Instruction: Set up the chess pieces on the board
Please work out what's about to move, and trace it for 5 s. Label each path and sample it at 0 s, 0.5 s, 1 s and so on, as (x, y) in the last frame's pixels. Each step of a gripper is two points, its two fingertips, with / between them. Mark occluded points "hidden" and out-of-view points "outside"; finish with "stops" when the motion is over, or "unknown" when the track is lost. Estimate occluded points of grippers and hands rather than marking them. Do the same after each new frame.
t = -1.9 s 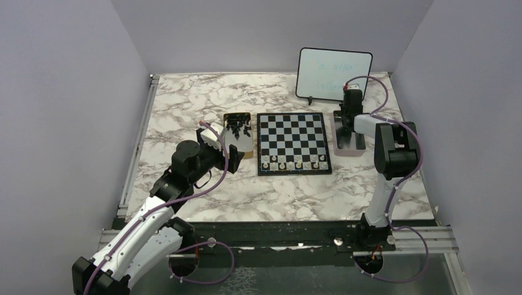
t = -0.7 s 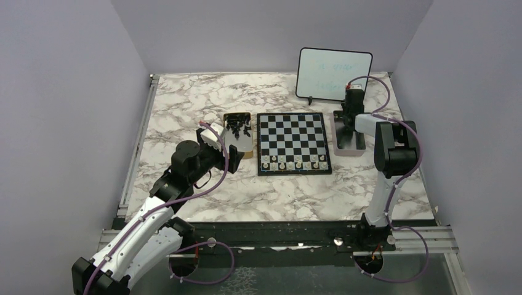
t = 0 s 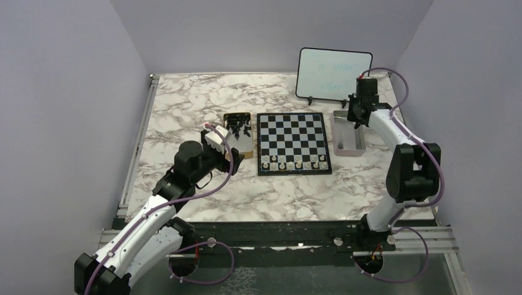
white pawn: hidden hidden (290, 143) (276, 155) (270, 159) (271, 158) (272, 155) (272, 148) stops
robot's left gripper: (226, 143)/(244, 155) (243, 141)/(256, 158) (262, 135)/(266, 157) (274, 147)/(272, 166) (272, 156)/(271, 168) (272, 159)/(272, 163) (275, 153)/(275, 157) (275, 147)/(276, 150) stops
robot's right gripper: (352, 117)/(353, 117) (323, 125)/(324, 125) (291, 143)/(292, 143) (275, 159)/(275, 159) (271, 162)/(271, 161) (271, 162)/(272, 162) (274, 154)/(274, 154) (275, 146)/(275, 146) stops

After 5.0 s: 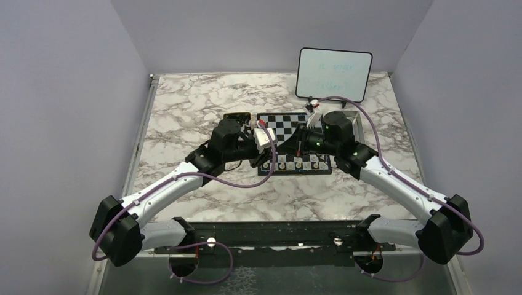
white pawn: (275, 149) hidden hidden hidden (308, 156) stops
robot's left gripper: (275, 147)/(278, 154) (271, 141)/(279, 165) (261, 146)/(269, 171) (248, 147)/(259, 172) (247, 147)/(258, 172) (247, 147)/(258, 172) (247, 147)/(258, 172) (247, 147)/(258, 172) (247, 147)/(258, 172) (247, 147)/(262, 168) (239, 146)/(256, 164)
robot's right gripper: (277, 148)/(278, 148) (293, 138)/(294, 138) (302, 145)/(303, 145) (308, 149)/(309, 149) (308, 153)/(308, 152) (307, 155)/(308, 155) (306, 155)/(307, 155) (305, 156)/(308, 155) (303, 149)/(309, 148) (332, 119)/(339, 121) (345, 116)/(349, 119)

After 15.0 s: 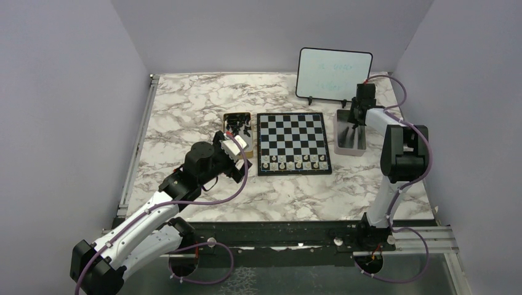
white pawn: hidden hidden hidden hidden hidden hidden hidden (317, 116) (292, 132) (287, 135) (287, 135)
robot's left gripper: (235, 144)/(252, 163) (235, 144)/(252, 163) (235, 144)/(252, 163) (235, 144)/(252, 163) (235, 144)/(252, 163) (235, 144)/(252, 164) (235, 146)/(254, 162) (239, 136)/(257, 147) (259, 131)/(269, 134) (275, 131)/(279, 132) (280, 130)/(283, 129)
robot's right gripper: (353, 120)/(358, 121) (351, 124)/(357, 125) (351, 125)/(354, 126) (344, 124)/(347, 124) (335, 122)/(338, 122) (331, 123)/(333, 123) (338, 123)/(340, 123) (332, 111)/(335, 111) (293, 136)/(294, 134) (287, 138)/(288, 135) (287, 139)/(287, 136)

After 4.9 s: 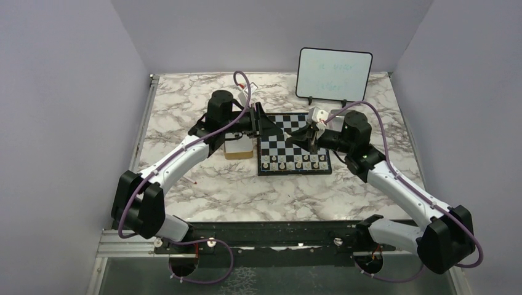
robot's left gripper: (279, 131)/(283, 130) (283, 129)/(286, 128) (287, 132)/(288, 131) (285, 131)/(286, 131) (274, 123)/(274, 123) (292, 133)/(293, 133) (293, 145)/(294, 145) (294, 151)/(294, 151) (293, 152)/(293, 152) stops
robot's right gripper: (287, 139)/(287, 136) (287, 138)/(287, 136) (286, 138)/(287, 135) (288, 145)/(294, 133) (310, 124)/(323, 121) (339, 120)/(352, 126) (346, 117)/(361, 125) (346, 119)/(362, 128) stops

